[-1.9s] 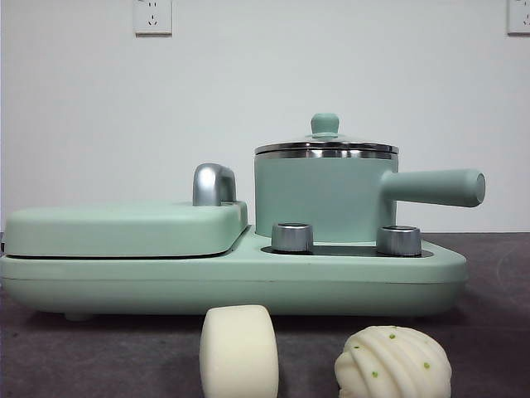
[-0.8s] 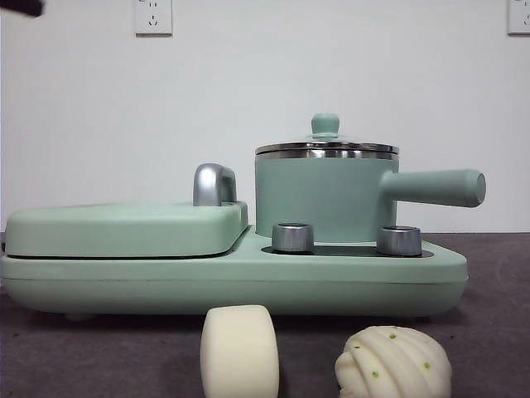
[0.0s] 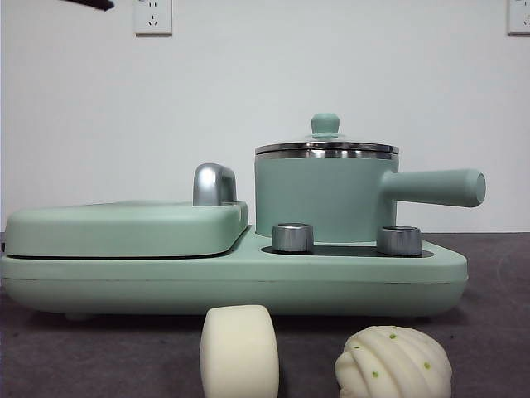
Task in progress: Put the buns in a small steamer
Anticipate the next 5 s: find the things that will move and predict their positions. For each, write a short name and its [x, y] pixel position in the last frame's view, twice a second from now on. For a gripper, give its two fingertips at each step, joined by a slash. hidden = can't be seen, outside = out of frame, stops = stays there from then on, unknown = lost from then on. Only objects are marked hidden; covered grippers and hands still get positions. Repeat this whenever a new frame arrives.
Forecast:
glass lid with green knob: [326, 138] [326, 138] [326, 138] [326, 138] [326, 138] [326, 138] [326, 138] [326, 138] [324, 135] [315, 122] [235, 104]
left gripper: [107, 9]/[113, 5] [93, 38]/[100, 33] [127, 48]/[156, 9] [171, 80]/[217, 31] [222, 99]/[273, 65] [280, 103]/[334, 79] [303, 136]/[355, 120] [310, 136]/[347, 129] [313, 127]/[339, 124] [305, 109]/[331, 106] [226, 89]/[250, 88]

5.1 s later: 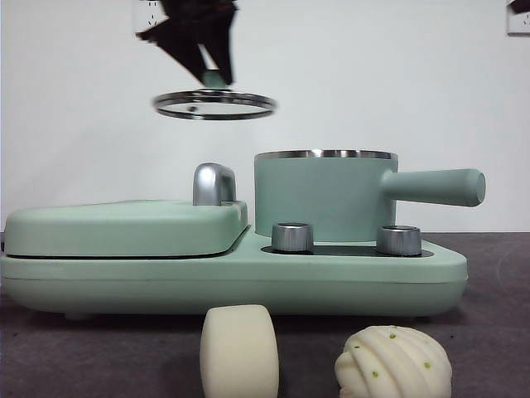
glass lid with green knob: [214, 99] [136, 101] [133, 100] [132, 100] [128, 102] [128, 102] [128, 102] [128, 102] [129, 102] [139, 101] [138, 101]
plain white bun: [239, 355] [239, 355] [239, 355] [251, 348] [305, 75] hidden hidden hidden hidden hidden hidden
left gripper: [206, 85]/[229, 84] [130, 89]/[152, 89] [127, 90]/[149, 90] [126, 90]/[148, 90] [122, 90]/[145, 90] [122, 90]/[144, 90] [122, 90]/[144, 90] [122, 90]/[144, 90] [123, 90]/[146, 89] [133, 90]/[156, 89] [133, 90]/[155, 89]
right gripper: [451, 0]/[511, 9] [236, 66]/[341, 143] [168, 358]/[307, 350] [213, 347]/[278, 328] [285, 75]/[323, 78] [294, 158]/[328, 162] [275, 163]/[336, 178] [286, 69]/[351, 87] [370, 36]/[441, 42] [379, 255]/[480, 265] [333, 360]/[433, 347]

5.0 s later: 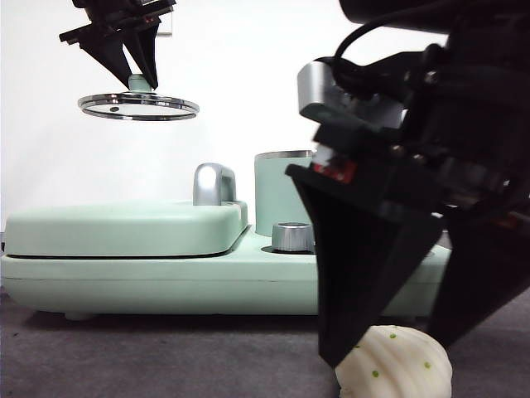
glass lid with green knob: [138, 101] [138, 101] [138, 101] [138, 101] [138, 101] [139, 101] [151, 100] [204, 94] [280, 80] [314, 91] [323, 122]
twisted bun with green flecks: [393, 366] [365, 276] [354, 138] [343, 114] hidden hidden hidden hidden hidden hidden hidden
left gripper: [132, 90]/[155, 89] [132, 90]/[155, 89] [132, 90]/[155, 89] [132, 90]/[155, 89] [132, 90]/[155, 89] [133, 90]/[155, 89] [144, 88]/[167, 87] [195, 80]/[220, 78] [267, 63]/[296, 60] [300, 76]/[329, 71] [311, 109]/[340, 104]
right gripper: [331, 364]/[431, 350] [330, 277]/[398, 264] [336, 142]/[379, 137] [332, 139]/[362, 136] [336, 183]/[367, 184] [326, 151]/[372, 154] [333, 45]/[380, 53] outside outside outside outside

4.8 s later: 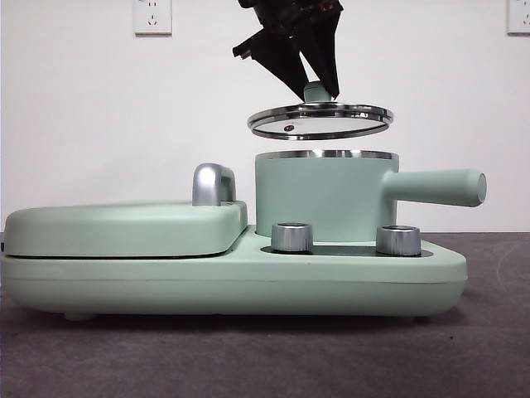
glass lid with green knob: [320, 116] [327, 129] [329, 136] stops
left gripper: [307, 102]/[336, 97] [315, 118]/[344, 113] [317, 130]/[345, 125] [317, 132]/[344, 128] [290, 110]/[357, 91] outside outside outside outside outside outside

